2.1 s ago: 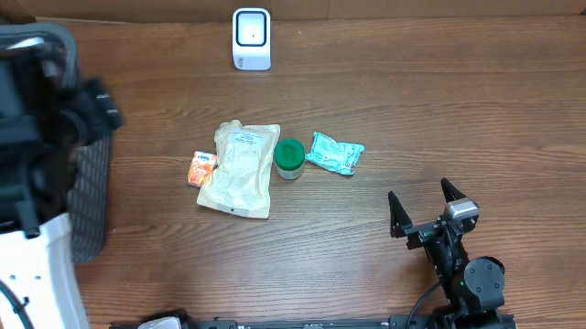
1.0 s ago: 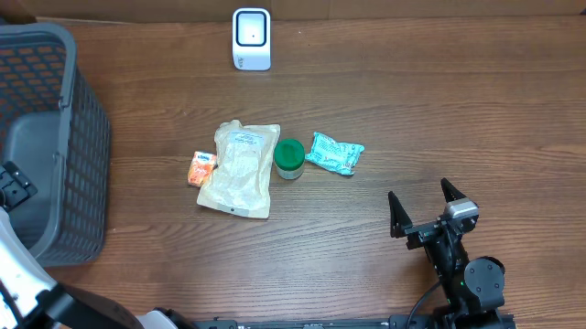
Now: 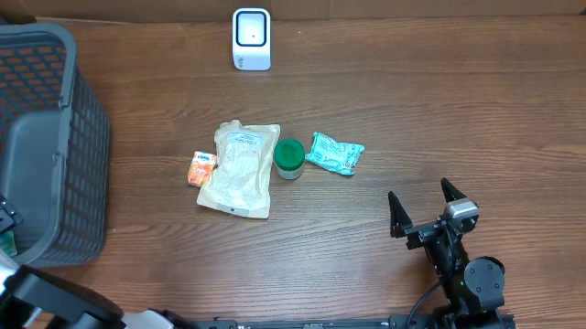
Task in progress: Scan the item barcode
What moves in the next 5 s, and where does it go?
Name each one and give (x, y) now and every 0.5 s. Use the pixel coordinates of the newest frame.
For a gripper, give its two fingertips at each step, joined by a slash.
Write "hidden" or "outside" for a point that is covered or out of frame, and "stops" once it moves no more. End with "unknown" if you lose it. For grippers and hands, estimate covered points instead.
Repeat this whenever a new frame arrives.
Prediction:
small teal tissue pack: (4, 243) (16, 240) (23, 238) (24, 238) (24, 238) (23, 236) (18, 228) hidden hidden hidden (196, 140)
robot's left gripper: outside/(2, 218) outside/(17, 227) outside/(27, 221) (6, 239)/(32, 222) (12, 239)/(35, 223) (23, 229)/(24, 229) outside (65, 81)/(66, 81) (200, 118)/(200, 118) (213, 126)/(214, 126) (201, 132)/(228, 131)

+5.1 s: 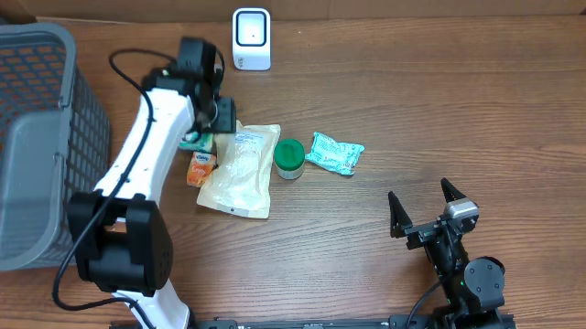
robot's left gripper: (204, 121)/(231, 120) (175, 88)/(227, 85) (89, 102)/(146, 93) (91, 111)/(141, 103) (100, 109)/(147, 101) (98, 105)/(145, 94) stops
robot's right gripper: (390, 197)/(436, 182) (390, 197)/(436, 182) (390, 197)/(436, 182) (390, 197)/(436, 182) (387, 201)/(430, 186) (390, 187)/(436, 174) (365, 161)/(407, 153) (352, 149)/(372, 152) (343, 159)/(344, 159) (346, 165)/(346, 165) (348, 159)/(349, 159)

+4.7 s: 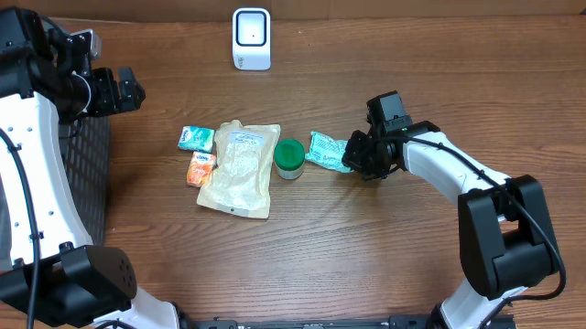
light teal wipes packet: (332, 153) (329, 149) (351, 153) (358, 153) (363, 153) (365, 150) stops
robot's right gripper: (345, 163)/(345, 163) (346, 154)/(346, 154) (345, 149)/(373, 148) (336, 130)/(349, 130) (326, 160)/(336, 162) (371, 177)/(383, 179) (391, 147)/(406, 151) (392, 125)/(406, 127) (372, 126)/(387, 125) (390, 122)/(403, 122) (386, 132)/(401, 132)

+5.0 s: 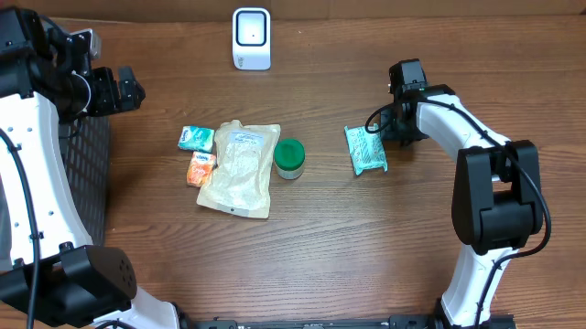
light teal wipes packet: (366, 149) (358, 158) (353, 164) (353, 164) (353, 164) (351, 164) (354, 154) (358, 145) (362, 136) (344, 75) (325, 19)
robot's right gripper: (386, 132)/(401, 132) (352, 140)/(367, 137) (370, 113)/(389, 116) (369, 137)/(386, 144) (367, 156)/(382, 163) (361, 161)/(365, 162) (366, 162)/(366, 163) (382, 131)/(382, 131) (378, 139)/(378, 139) (364, 68)/(364, 68) (338, 16)/(338, 16)

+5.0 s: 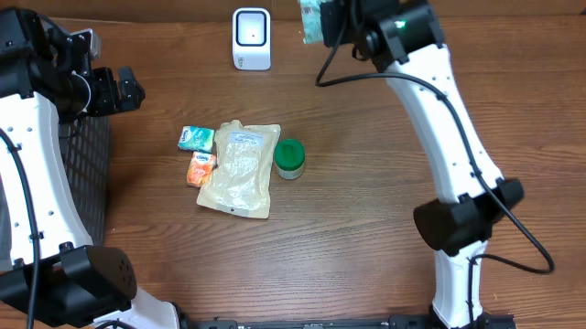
light teal wipes packet: (325, 19) hidden hidden hidden hidden hidden (255, 5) (253, 7) (252, 8) (251, 9) hidden
robot's right gripper: (338, 16)/(338, 16) outside outside outside outside outside outside (253, 4)/(253, 4) (254, 10)/(254, 10) outside (249, 2)/(249, 2)

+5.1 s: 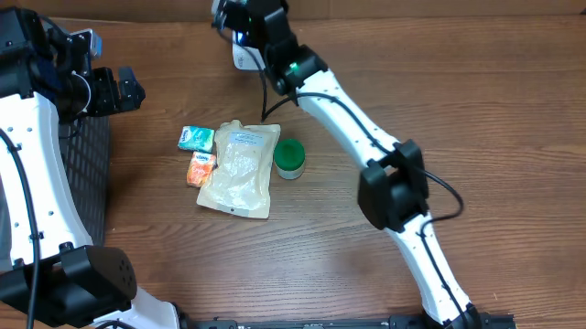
light teal wipes packet: hidden (369, 23) (451, 85) (450, 127) (451, 135) stops
robot's right gripper: (256, 2)/(256, 2) (402, 35)/(402, 35) (467, 92)/(468, 92) (460, 127)/(469, 136) (455, 102)/(485, 120) (345, 105)/(382, 99) (301, 110)/(342, 103) (300, 115)/(342, 110) (293, 117)/(333, 119) (274, 131)/(314, 133) (272, 143)/(311, 143)

